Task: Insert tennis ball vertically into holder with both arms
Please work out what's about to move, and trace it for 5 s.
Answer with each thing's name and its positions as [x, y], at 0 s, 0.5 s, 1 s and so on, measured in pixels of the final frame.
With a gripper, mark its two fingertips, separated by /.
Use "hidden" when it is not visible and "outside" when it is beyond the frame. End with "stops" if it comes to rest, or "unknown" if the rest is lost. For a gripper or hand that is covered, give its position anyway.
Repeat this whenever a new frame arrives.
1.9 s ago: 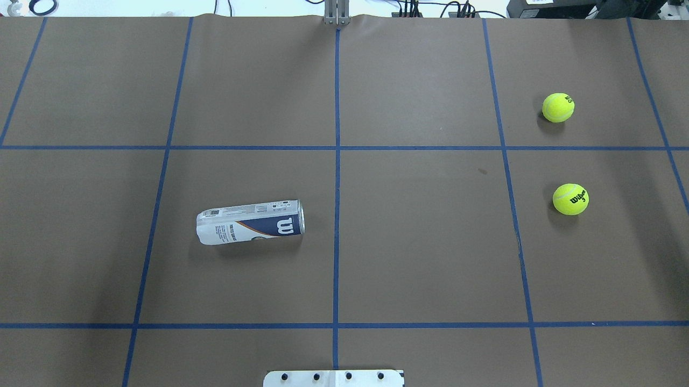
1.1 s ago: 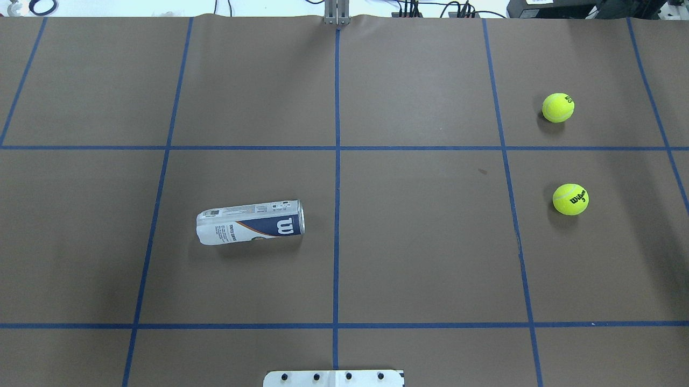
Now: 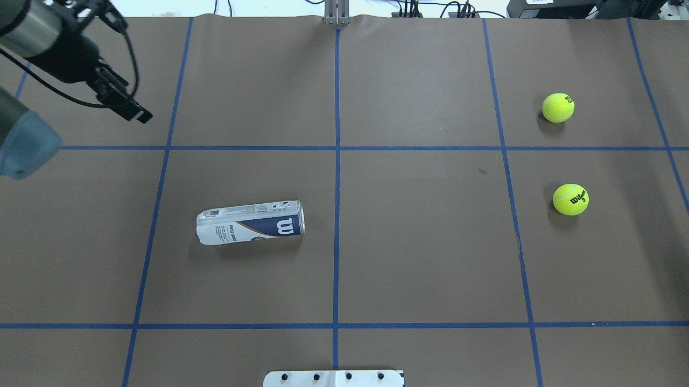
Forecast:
robot's left gripper: [131, 90]/[152, 120] [214, 123]/[228, 160] [275, 160]/[285, 201] [304, 173]/[312, 214] [300, 169]/[305, 210] [299, 176]/[303, 217] [299, 183]/[303, 223] [298, 187]/[302, 227] [297, 193]/[300, 232] stops

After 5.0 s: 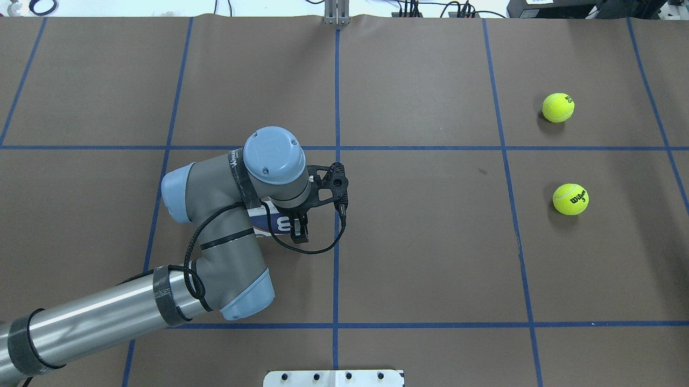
Wilson tennis ball can: [252, 220] [254, 211] [288, 187] [321, 160] [337, 133] [330, 137] [323, 142] [318, 146] [316, 149] [314, 153] [315, 156]
robot's left gripper: [300, 197]/[303, 233] [302, 188]/[305, 220] [323, 153]/[331, 188] [357, 105]/[377, 139] [337, 84]/[362, 114] [307, 93]/[331, 121] [304, 103]/[327, 130] [309, 102]/[332, 129] [304, 105]/[327, 132] [304, 110]/[326, 137] [305, 114]/[328, 141]

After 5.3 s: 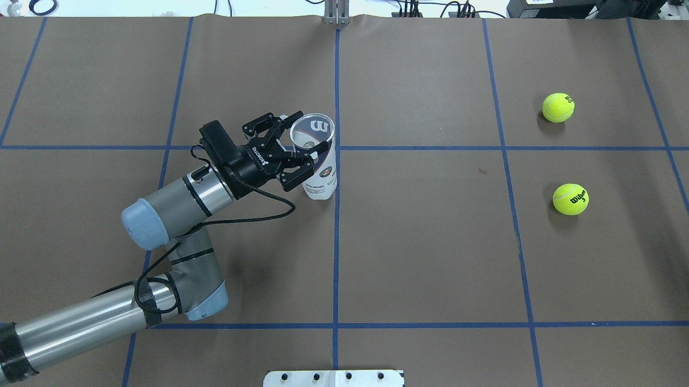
robot's left gripper: [306, 115]/[328, 142] [308, 118]/[330, 145] [308, 119]/[330, 145] [306, 118]/[330, 147] [303, 117]/[330, 150] [304, 115]/[332, 149] [305, 108]/[333, 142] [280, 100]/[309, 138] [222, 128]/[247, 167] [212, 139]/[236, 177] [225, 169]/[244, 205]
robot's right gripper: outside outside outside outside outside outside outside outside outside [660, 136]/outside [628, 154]/[666, 149]

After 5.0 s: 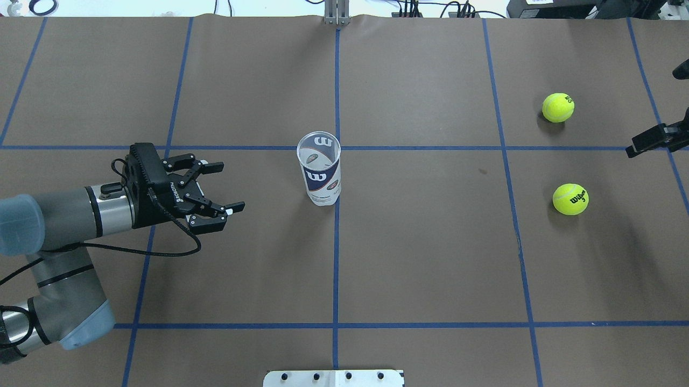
yellow tennis ball: [571, 199] [571, 199] [571, 199] [571, 199] [571, 199] [571, 199] [573, 192] [577, 174] [579, 154] [580, 135] [578, 132]
robot's left gripper: [225, 168]/[244, 204] [229, 184]/[247, 218] [233, 183]/[251, 218] [233, 183]/[252, 217] [233, 183]/[251, 217] [233, 183]/[251, 217] [233, 183]/[251, 217] [245, 181]/[263, 215] [268, 180]/[286, 213] [287, 174]/[305, 207] [291, 171]/[311, 203]
robot's right gripper: [628, 154]/[666, 148] [608, 164]/[645, 160] [574, 174]/[610, 169] [561, 184]/[596, 178] [555, 195]/[590, 189] [553, 198]/[586, 192] [555, 197]/[579, 193] [566, 170]/[591, 166] [570, 143]/[595, 140] [566, 133]/[590, 131] [563, 130]/[588, 128]

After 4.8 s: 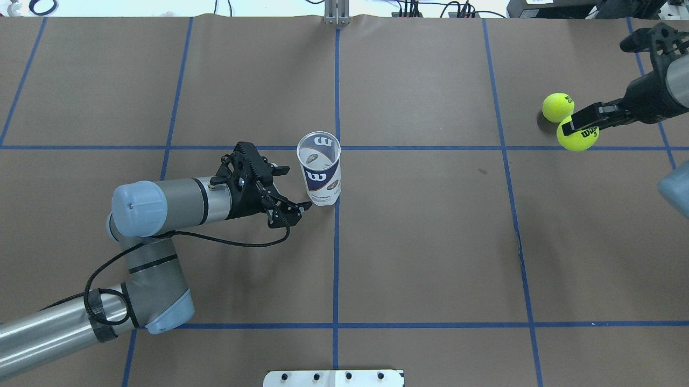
yellow tennis ball: [578, 132] [576, 131] [577, 130] [578, 129] [578, 129] [576, 127] [572, 124] [567, 120] [543, 97] [511, 79] [482, 73]
robot's left gripper: [290, 171]/[310, 204] [293, 173]/[314, 206] [300, 175]/[322, 207] [307, 171]/[329, 203] [308, 167]/[331, 198] [308, 164]/[331, 195] [315, 161]/[339, 191] [316, 158]/[341, 187] [317, 157]/[342, 186] [322, 157]/[344, 183] [325, 158]/[344, 180]
robot's right gripper: [564, 131]/[588, 128] [562, 129]/[587, 126] [563, 127]/[587, 124] [564, 127]/[588, 124] [563, 126]/[588, 124] [562, 125]/[587, 123] [560, 123]/[584, 120] [554, 120]/[578, 117] [530, 98]/[555, 96] [496, 75]/[523, 75] [464, 68]/[493, 70]

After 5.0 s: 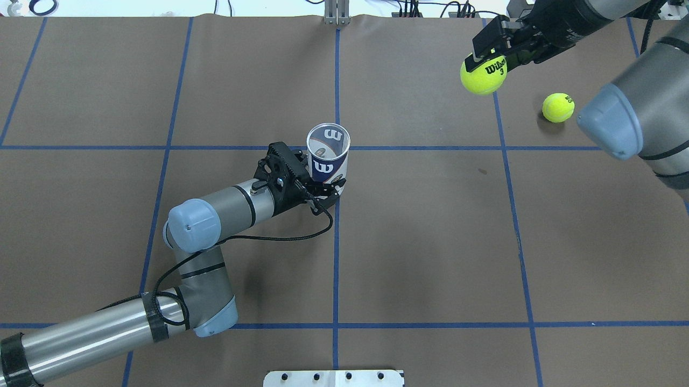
yellow tennis ball: [483, 73] [412, 81] [355, 89] [336, 101] [331, 112] [332, 118] [330, 151] [329, 155] [329, 162] stops
robot's left gripper: [325, 158]/[344, 180] [324, 157]/[344, 179] [326, 156]/[345, 178] [328, 153]/[348, 176] [329, 152]/[348, 175] [328, 151]/[348, 173] [327, 150]/[347, 173] [326, 148]/[346, 171] [322, 146]/[346, 173] stops
robot's right gripper: [465, 68]/[494, 70] [396, 73]/[428, 78] [334, 81]/[369, 85] [315, 96]/[349, 100] [313, 107]/[347, 110] [315, 112]/[349, 114] [308, 118]/[350, 119] [303, 115]/[352, 118] [304, 113]/[354, 116] [306, 111]/[356, 114] [333, 90]/[382, 95]

